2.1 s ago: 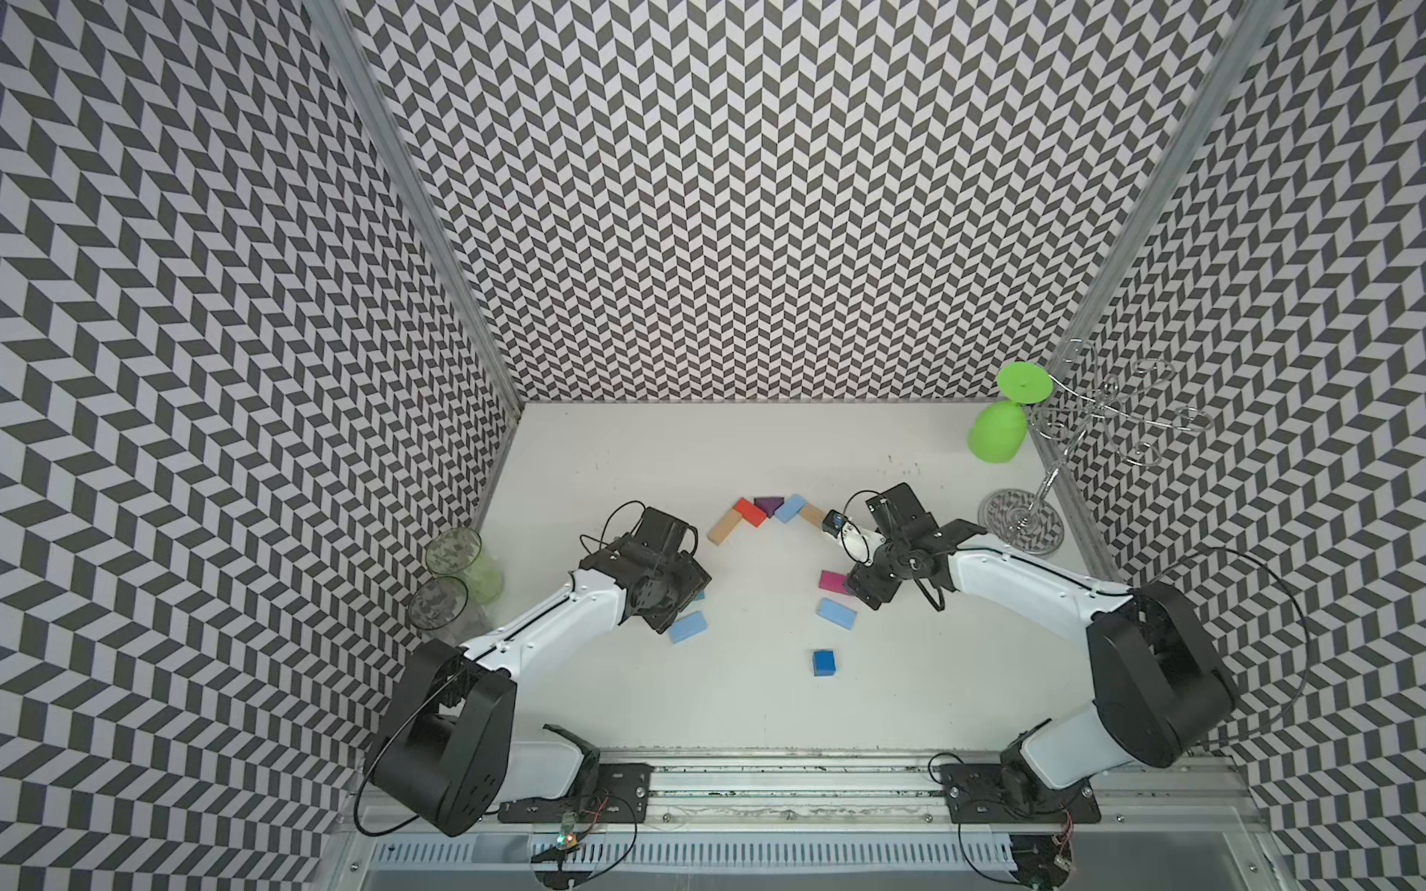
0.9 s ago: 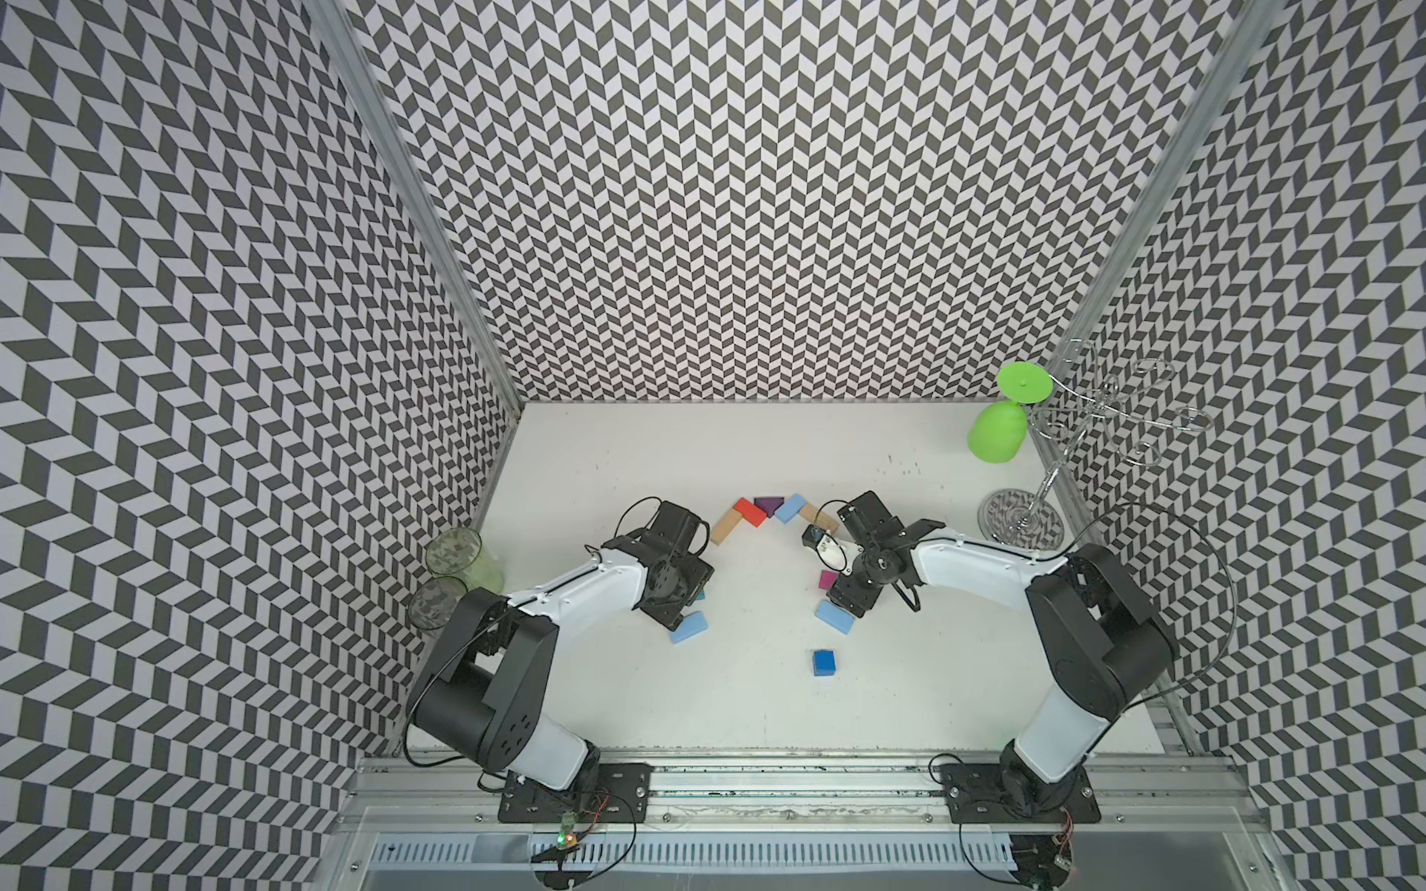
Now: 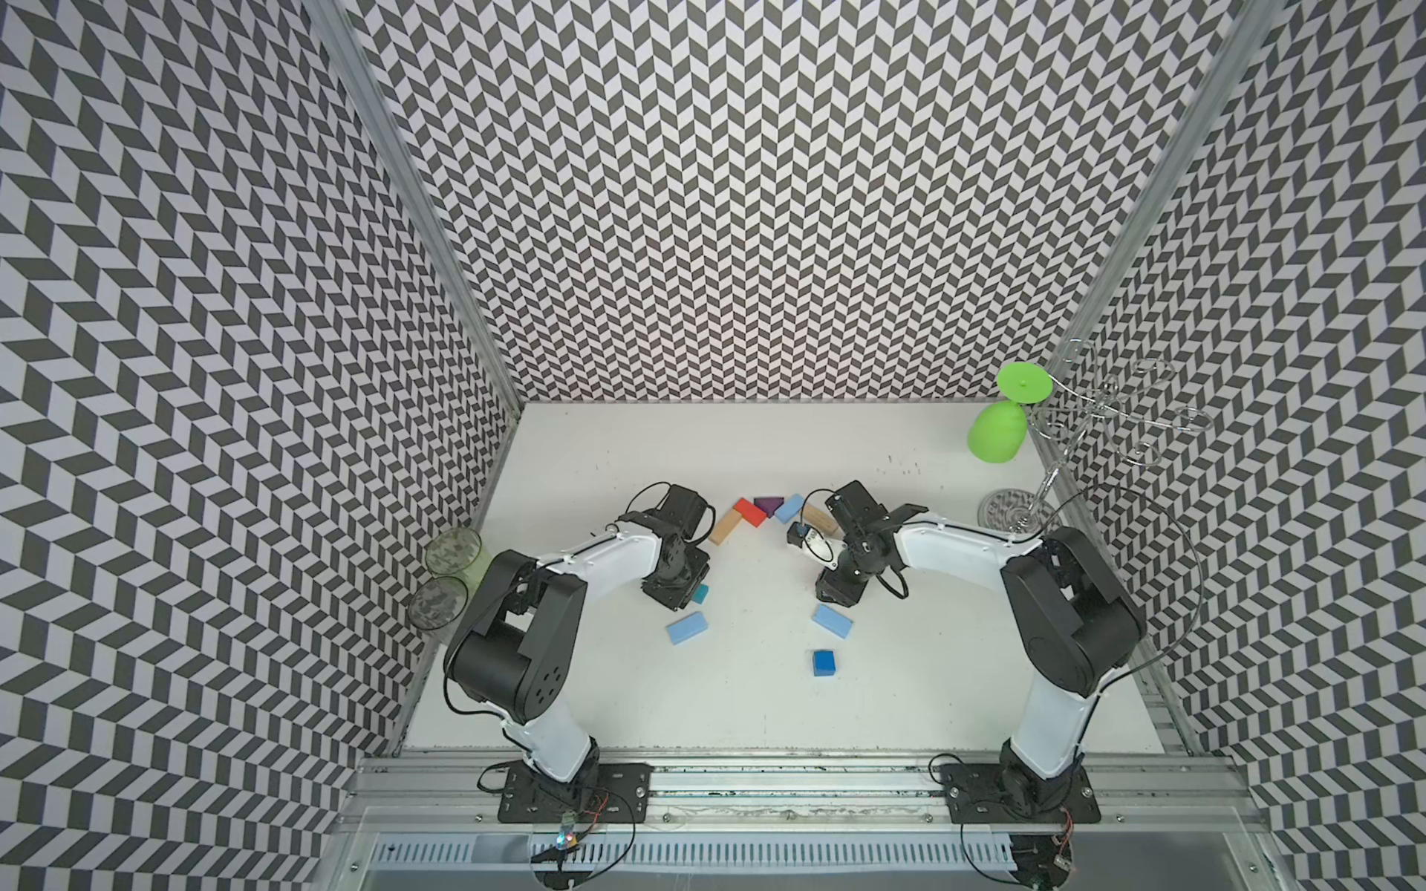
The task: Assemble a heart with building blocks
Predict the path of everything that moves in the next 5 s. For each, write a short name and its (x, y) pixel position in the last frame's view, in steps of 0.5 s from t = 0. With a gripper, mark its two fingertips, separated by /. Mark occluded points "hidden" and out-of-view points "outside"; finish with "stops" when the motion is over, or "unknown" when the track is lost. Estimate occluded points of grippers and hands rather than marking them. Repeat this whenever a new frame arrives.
teal rectangular block: (691, 588) (697, 592) (714, 602) (738, 591) (754, 570) (746, 557) (740, 552) stops
magenta rectangular block: hidden (835, 593) hidden (871, 584) (871, 584) (869, 586) (867, 588) (864, 588) (864, 590) (864, 590) hidden
robot's left gripper: (684, 600)/(696, 583) (687, 596)/(700, 585) (710, 609)/(726, 601) (737, 594)/(751, 584) (751, 574)/(763, 562) (742, 562)/(753, 550) (735, 558)/(746, 546) (731, 556)/(742, 544) (729, 557)/(743, 543) (724, 559)/(754, 531) (745, 504)/(785, 480)
robot's right gripper: (819, 599)/(829, 579) (824, 595)/(829, 585) (833, 557)/(843, 550) (858, 576)/(869, 570) (858, 576)/(869, 570) (855, 581)/(865, 575) (852, 583)/(863, 577) (851, 584)/(862, 578) (850, 586)/(861, 580) (850, 583)/(860, 577) (860, 557)/(872, 552)

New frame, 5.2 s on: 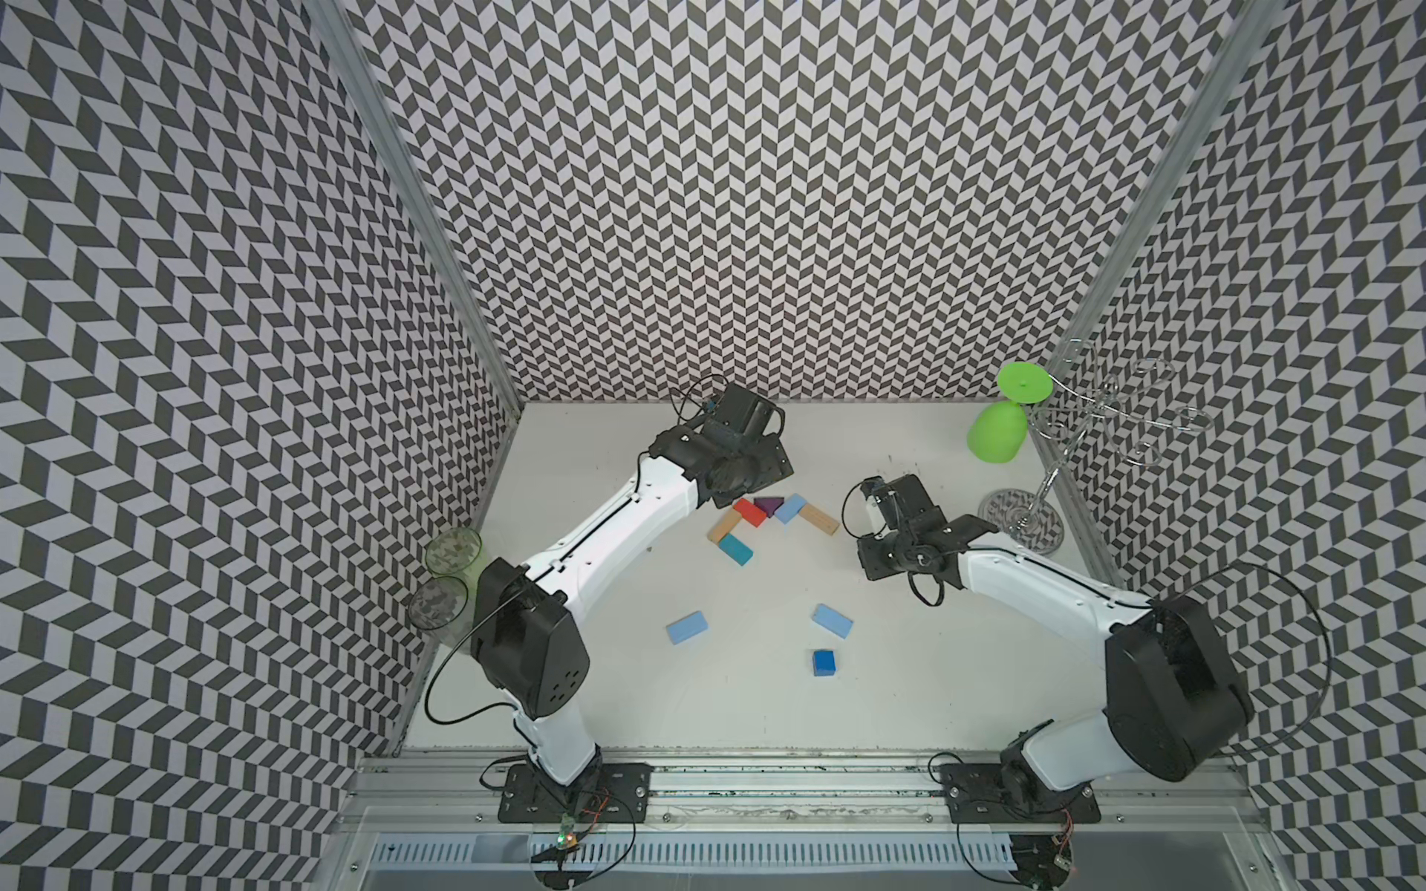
magenta rectangular block: hidden (851, 568) (820, 565) (813, 559) (812, 556) stops
robot's left gripper: (739, 484)/(783, 462) (676, 507)/(720, 487) (657, 522)/(700, 502) stops
robot's right gripper: (862, 555)/(875, 551) (841, 556)/(854, 560) (815, 553)/(827, 559) (811, 549)/(822, 556) (810, 545)/(821, 552) (813, 541)/(824, 548) stops

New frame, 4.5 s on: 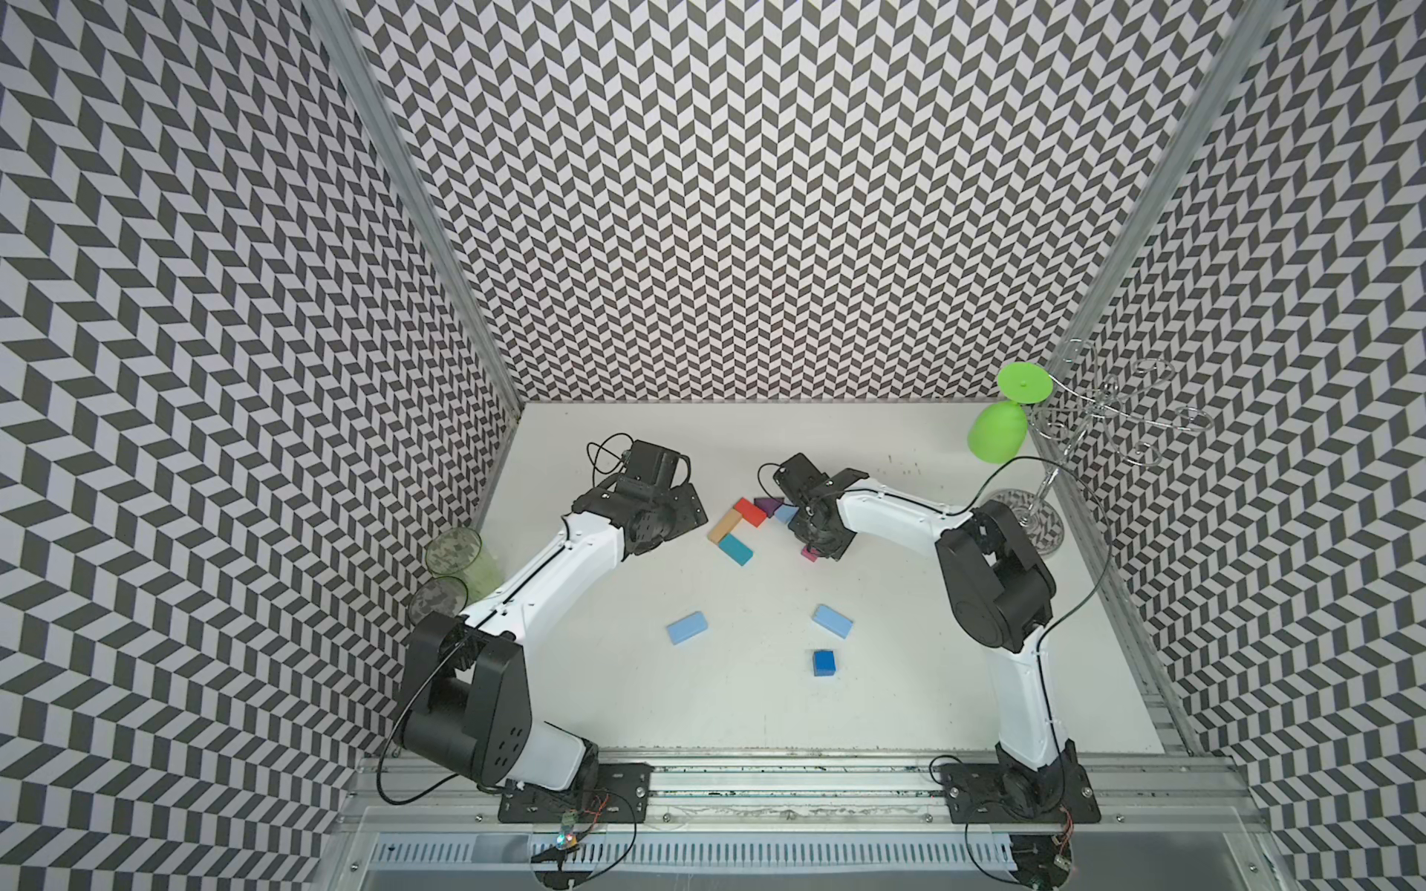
robot's left gripper: (657, 529)/(698, 509) (656, 529)/(698, 509) (657, 531)/(699, 511) (659, 531)/(701, 510) (658, 535)/(699, 515) (647, 581)/(685, 548) (675, 648)/(704, 598) (681, 680)/(700, 622) (689, 662)/(702, 604) (682, 645)/(689, 609) (681, 623)/(691, 609)
robot's right gripper: (816, 535)/(827, 542) (816, 535)/(827, 542) (811, 531)/(829, 543) (803, 527)/(831, 546) (806, 530)/(837, 550) (799, 531)/(848, 527) (824, 608)/(849, 570) (824, 628)/(841, 593) (821, 626)/(837, 596) (817, 629)/(830, 603) (816, 622)/(824, 608)

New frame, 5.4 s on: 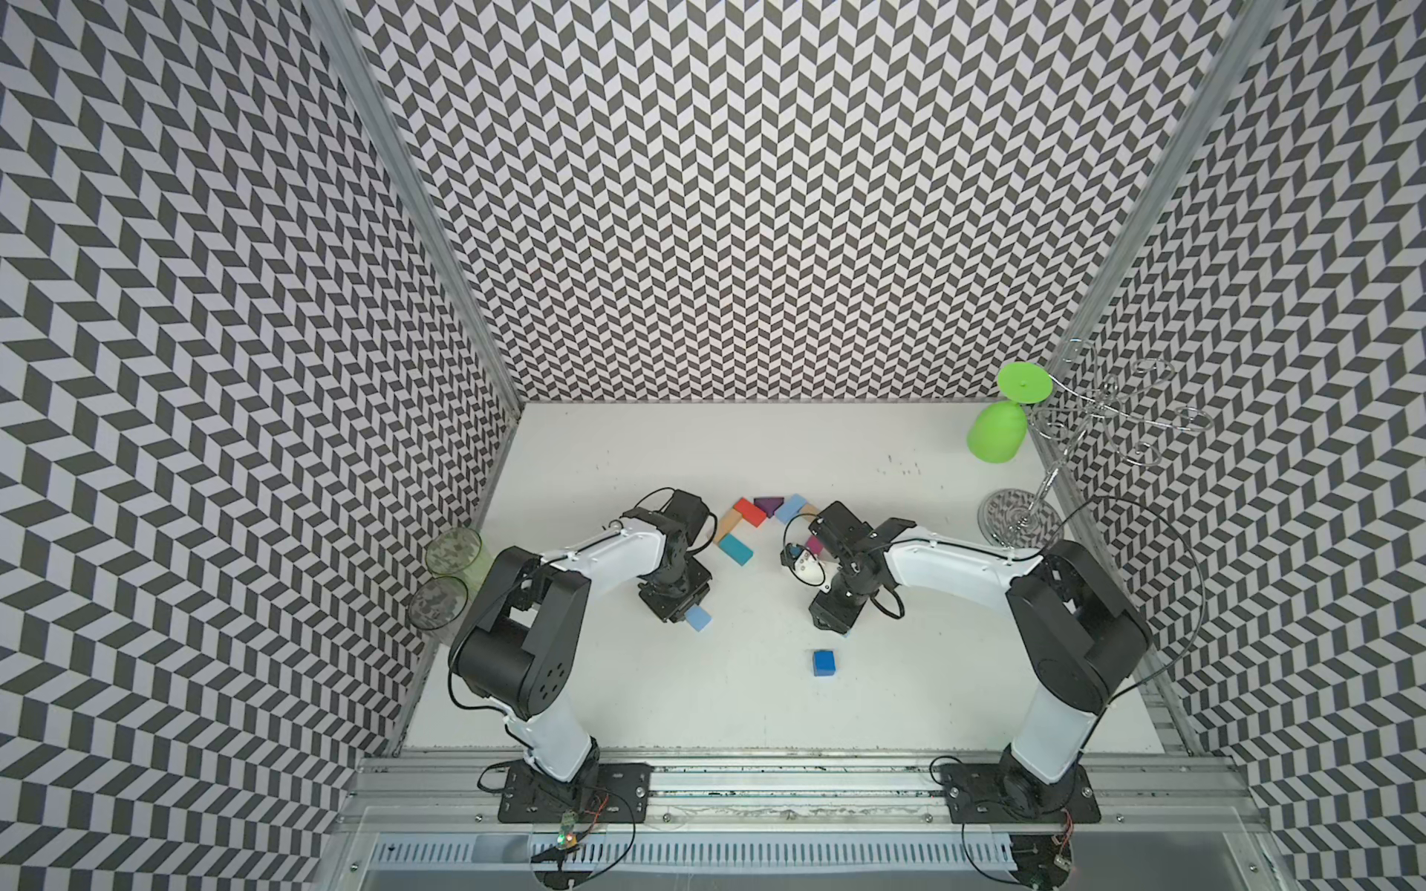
light blue rectangular block: (691, 615) (691, 617) (694, 620) (744, 621) (760, 601) (762, 586) (764, 578) (761, 574) stops
light blue rectangular block: hidden hidden (835, 604) (837, 579) stops
robot's left gripper: (681, 622)/(696, 608) (681, 623)/(694, 613) (687, 621)/(702, 612) (737, 623)/(752, 614) (753, 600)/(766, 590) (754, 585)/(766, 576) (754, 578)/(766, 568) (752, 575)/(763, 566) (750, 572)/(761, 562) (748, 575)/(768, 558) (753, 562)/(791, 537)
robot's right gripper: (818, 626)/(831, 604) (837, 629)/(843, 618) (834, 615)/(842, 605) (837, 590)/(845, 580) stops

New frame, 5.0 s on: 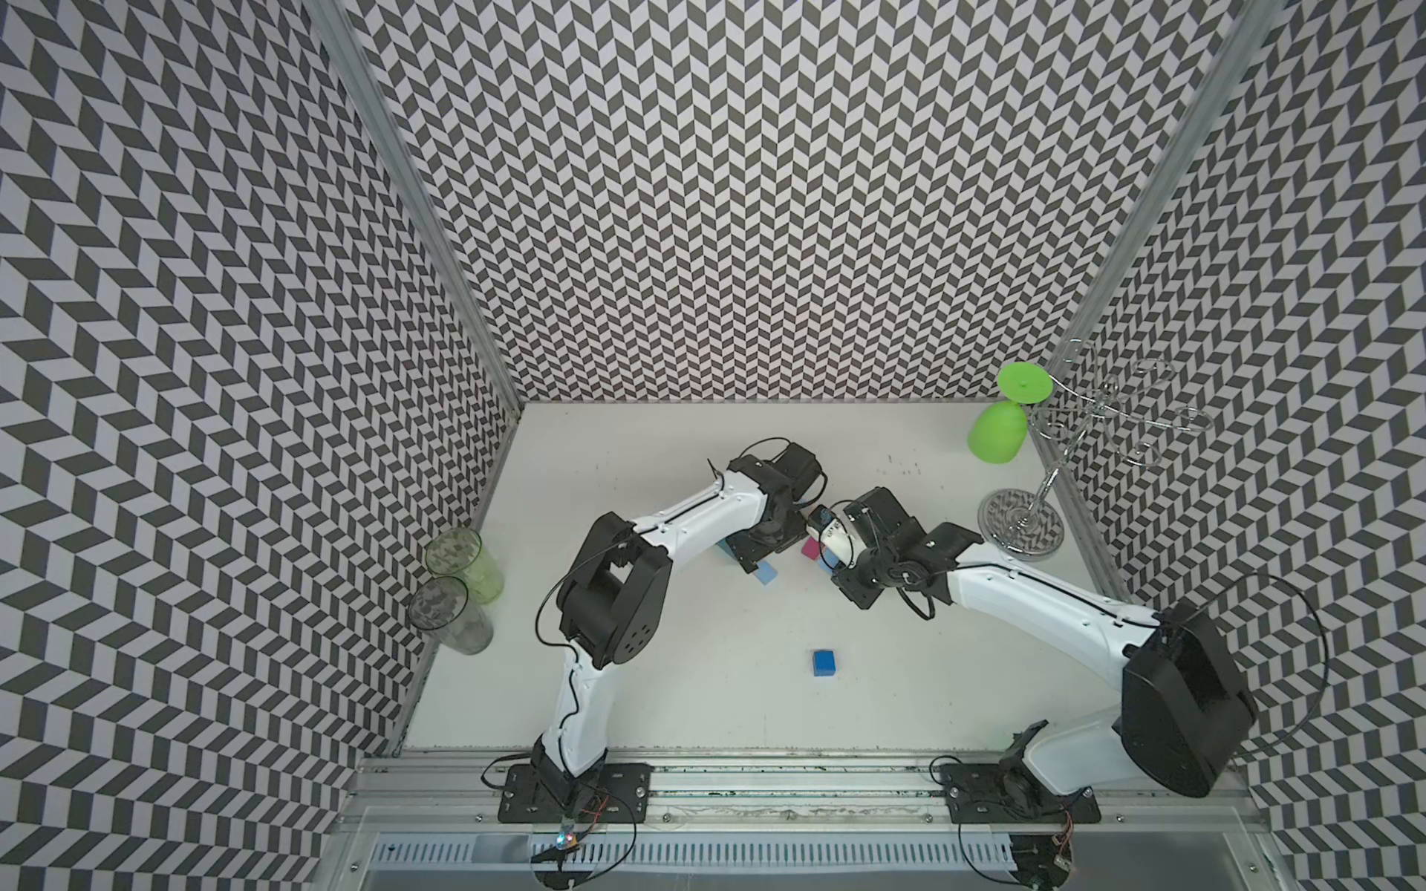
light blue rectangular block: (838, 568) hidden hidden (807, 584) (799, 579) stops
robot's left gripper: (753, 562)/(791, 537) (690, 534)/(729, 502) (665, 548)/(704, 518) (657, 552)/(696, 523) stops
robot's right gripper: (835, 580)/(844, 569) (823, 553)/(836, 550) (812, 587)/(826, 590) (797, 584)/(810, 589) (786, 578)/(799, 584) (789, 576)/(800, 583) (792, 573)/(804, 580) (792, 572)/(803, 579) (786, 567)/(806, 579) (773, 552)/(810, 576) (806, 564)/(852, 577)

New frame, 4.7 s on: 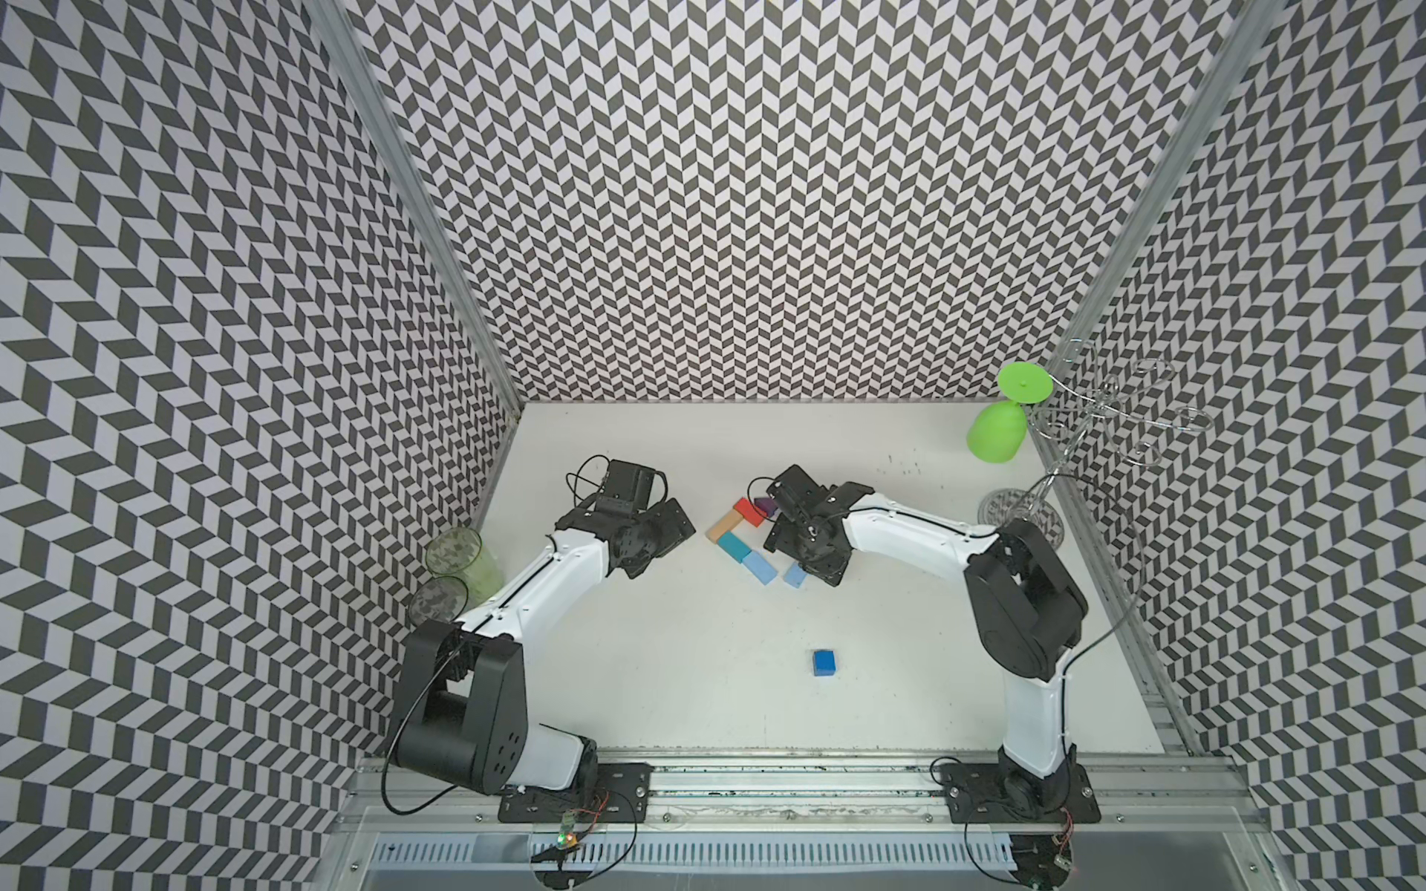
dark blue cube: (824, 662) (824, 662) (824, 662) hidden hidden hidden hidden hidden hidden hidden (780, 584)
robot's right gripper: (778, 545)/(822, 569) (812, 624)/(857, 625) (807, 652)/(845, 649) (816, 662)/(835, 660) (790, 635)/(805, 630) (762, 602)/(775, 594) (773, 587)/(784, 577) (774, 585)/(785, 575) (772, 586)/(787, 574) (768, 579)/(785, 565) (762, 547)/(798, 523)

